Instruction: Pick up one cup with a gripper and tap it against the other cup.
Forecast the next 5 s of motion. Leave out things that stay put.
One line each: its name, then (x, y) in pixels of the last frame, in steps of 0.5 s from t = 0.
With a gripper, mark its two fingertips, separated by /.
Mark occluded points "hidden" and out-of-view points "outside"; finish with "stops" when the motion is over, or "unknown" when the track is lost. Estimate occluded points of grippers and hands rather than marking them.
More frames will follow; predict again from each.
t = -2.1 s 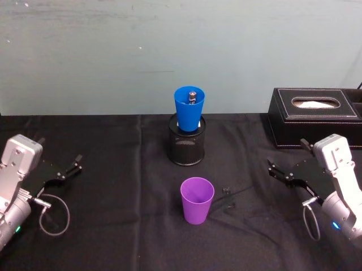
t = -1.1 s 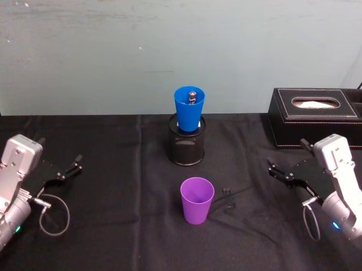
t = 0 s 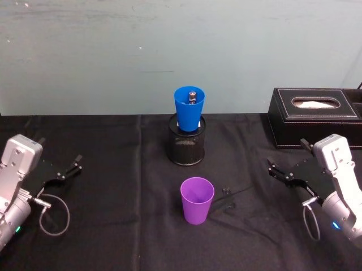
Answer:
robot's right gripper: (270, 160)/(301, 143) (270, 160)/(301, 143) (270, 160)/(302, 143) (268, 155)/(299, 137) (232, 222)/(255, 196) (208, 227)/(229, 198) (194, 217)/(215, 189) (188, 208)/(209, 182) (183, 206)/(204, 181) (183, 206)/(204, 180) (184, 203)/(201, 182)

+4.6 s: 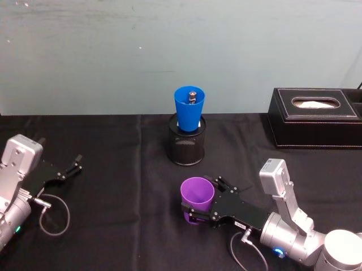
purple plastic cup: (197, 200) (199, 195) (202, 191) (205, 180) (212, 146) (209, 131) stops
robot's right gripper: (183, 206)/(204, 180) (185, 202)/(201, 183) (186, 201)/(202, 182) (193, 183)/(210, 164) (199, 144)/(217, 127) (194, 130)/(213, 113) stops

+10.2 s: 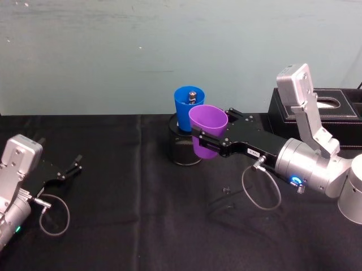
purple plastic cup: (208, 130) (208, 130) (205, 124) (197, 119) (191, 112) (190, 103) (191, 98) (192, 95) (192, 96) (192, 101) (192, 105)
blue plastic cup: (189, 108) (189, 108) (189, 108) (189, 108) (189, 106) hidden (189, 101) (189, 100) stops
black mesh pen holder: (187, 140) (187, 140) (187, 140) (187, 140) (187, 139) (187, 137) (187, 135) stops
robot's right gripper: (194, 130)/(213, 113) (194, 130)/(213, 113) (192, 125)/(211, 109) (183, 116)/(202, 102) (179, 108)/(198, 96) (177, 98)/(197, 86) (177, 94)/(197, 83) (179, 91)/(199, 79) (179, 93)/(199, 82) (178, 96)/(198, 85) (179, 101)/(199, 91)

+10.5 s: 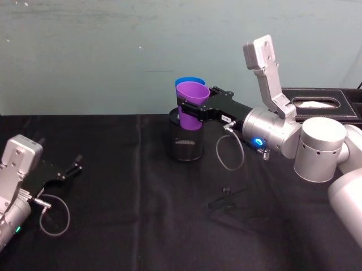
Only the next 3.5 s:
purple plastic cup: (192, 104) (194, 132) (195, 159) (197, 179) (198, 186) (197, 187) stops
blue plastic cup: (189, 99) (189, 103) (189, 106) stops
robot's right gripper: (179, 101)/(199, 90) (173, 125)/(192, 112) (179, 161)/(199, 147) (184, 180)/(204, 167) (185, 184)/(205, 171) (183, 186)/(206, 171) (180, 180)/(208, 162) (209, 143)/(242, 132)

